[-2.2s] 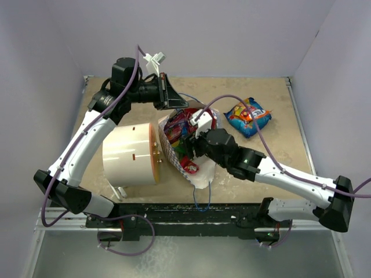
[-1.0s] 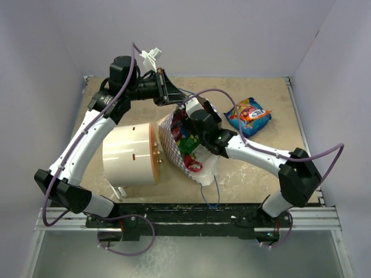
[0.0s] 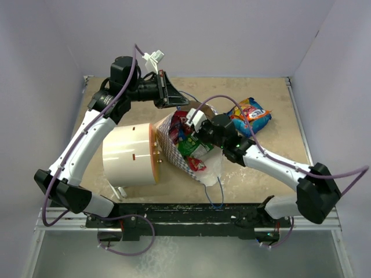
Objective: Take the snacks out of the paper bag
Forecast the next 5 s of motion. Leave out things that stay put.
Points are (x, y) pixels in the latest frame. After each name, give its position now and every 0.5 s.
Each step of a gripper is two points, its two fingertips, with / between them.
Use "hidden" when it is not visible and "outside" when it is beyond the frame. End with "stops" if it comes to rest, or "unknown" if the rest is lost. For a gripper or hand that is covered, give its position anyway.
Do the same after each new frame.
large pink-red chip bag: (188, 125) (191, 134) (192, 132) (193, 126) (192, 127) (188, 127) (184, 126) (185, 122) (197, 114) (242, 94) (248, 121)
purple Fox's candy bag: (180, 133) (178, 140) (177, 138) (177, 135) stops
robot's left gripper: (189, 101)/(189, 101) (188, 101)/(188, 101) (187, 100)/(187, 100) (188, 100)/(188, 100) (189, 100)/(189, 100) (188, 95)/(188, 95) (187, 91)/(187, 91) (185, 89)/(185, 89) (184, 89)/(184, 89) (182, 96)/(182, 96) (180, 97)/(180, 97)
robot's right gripper: (192, 128)/(192, 128) (199, 151)/(199, 151) (198, 154)/(203, 146) (194, 135)/(202, 124) (197, 127)/(199, 125) (198, 129)/(198, 129) (196, 123)/(196, 123) (197, 120)/(197, 120) (203, 107)/(203, 107) (258, 86)/(258, 86) (253, 113)/(253, 113)

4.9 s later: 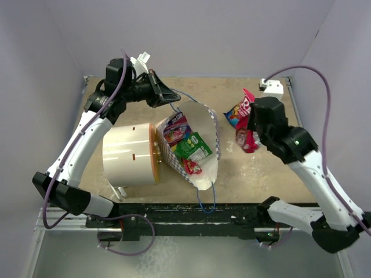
large pink-red chip bag: (249, 121) (244, 130) (251, 151) (261, 145) (264, 145) (265, 145) stops
robot's left gripper: (180, 97)/(180, 97) (181, 97)/(181, 97) (181, 98)/(181, 98) (181, 99)/(181, 99) (181, 101)/(181, 101) (178, 107)/(178, 107) (177, 108)/(177, 108) (180, 103)/(180, 103) (182, 105)/(182, 105) (188, 104)/(188, 104) (196, 109)/(196, 109)
robot's right gripper: (253, 114)/(253, 114) (252, 123)/(252, 123) (263, 146)/(263, 146) (278, 139)/(278, 139) (279, 120)/(293, 130) (225, 131)/(236, 129) (185, 154)/(192, 141) (194, 152)/(199, 135) (192, 158)/(191, 141) (195, 159)/(193, 139) (190, 159)/(187, 137)

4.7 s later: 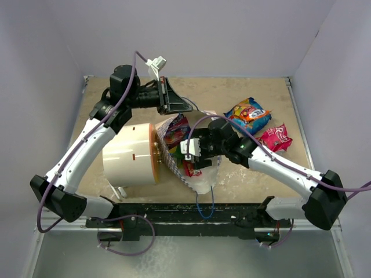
small red snack packet: (192, 169) (192, 169) (192, 169) (191, 167) (191, 167) (191, 168) (192, 167) (195, 156) (196, 157) (197, 156) (199, 156)
robot's left gripper: (193, 108)/(193, 108) (197, 109)/(197, 109) (199, 110)/(199, 110) (198, 113)/(198, 113) (197, 114)/(197, 114) (190, 112)/(190, 112) (184, 104)/(184, 104) (184, 107)/(184, 107) (187, 111)/(187, 111) (186, 113)/(186, 113) (184, 113)/(184, 113)
robot's right gripper: (193, 159)/(191, 138) (191, 158)/(187, 136) (194, 156)/(188, 136) (196, 151)/(189, 131) (194, 152)/(188, 135) (193, 146)/(192, 145) (194, 146)/(194, 146) (194, 143)/(194, 138) (185, 154)/(184, 139) (187, 156)/(184, 138) (185, 152)/(182, 134)

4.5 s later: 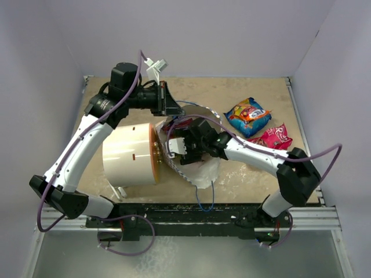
green snack bag: (191, 147) (190, 148) (189, 150) (189, 151) (189, 149) (188, 146) (187, 140) (187, 133) (218, 124) (272, 114) (272, 145)
small red snack packet: (197, 156) (200, 156) (202, 156) (203, 156) hidden hidden hidden (203, 153) stops
robot's right gripper: (186, 156)/(183, 138) (185, 151)/(182, 132) (185, 150)/(183, 132) (187, 156)/(190, 140) (188, 158)/(192, 144) (189, 151)/(189, 150) (190, 145)/(190, 145) (191, 140)/(191, 140) (211, 113)/(211, 113) (262, 109)/(262, 109) (272, 134)/(272, 134)

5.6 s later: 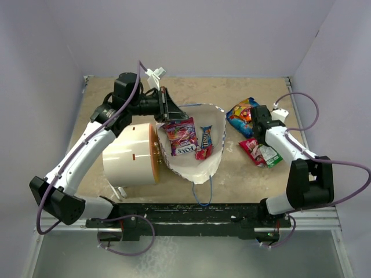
robot's left gripper: (188, 117)/(188, 117) (188, 122)/(188, 122) (188, 117)/(188, 117) (188, 117)/(188, 117) (187, 118)/(187, 118) (186, 118)/(186, 118) (184, 119)/(184, 119) (184, 121)/(184, 121) (182, 123)/(182, 123) (182, 121)/(182, 121) (180, 120)/(180, 120)
robot's right gripper: (269, 143)/(269, 143) (261, 126)/(280, 134) (240, 123)/(260, 125) (220, 125)/(239, 114) (181, 164)/(191, 149) (181, 151)/(191, 147) (170, 150)/(186, 146) (168, 143)/(187, 138) (184, 144)/(201, 143) (181, 145)/(191, 143) (185, 142)/(185, 142)

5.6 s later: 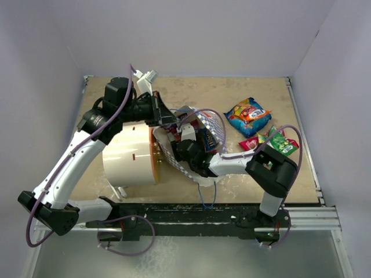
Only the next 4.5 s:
purple Fox's candy bag: (185, 134) (186, 135) (186, 136) (187, 136) (192, 134) (221, 102) (255, 132) (275, 150) (273, 149) (271, 147)
small red snack packet: (209, 152) hidden hidden hidden (202, 150) stops
robot's right gripper: (178, 150)/(194, 144) (186, 143)/(186, 143) (189, 141)/(189, 141) (186, 141)/(186, 141) (189, 136)/(189, 136) (219, 107)/(219, 107) (253, 120)/(253, 120) (278, 139)/(278, 139) (273, 135)/(273, 135) (269, 136)/(271, 138)

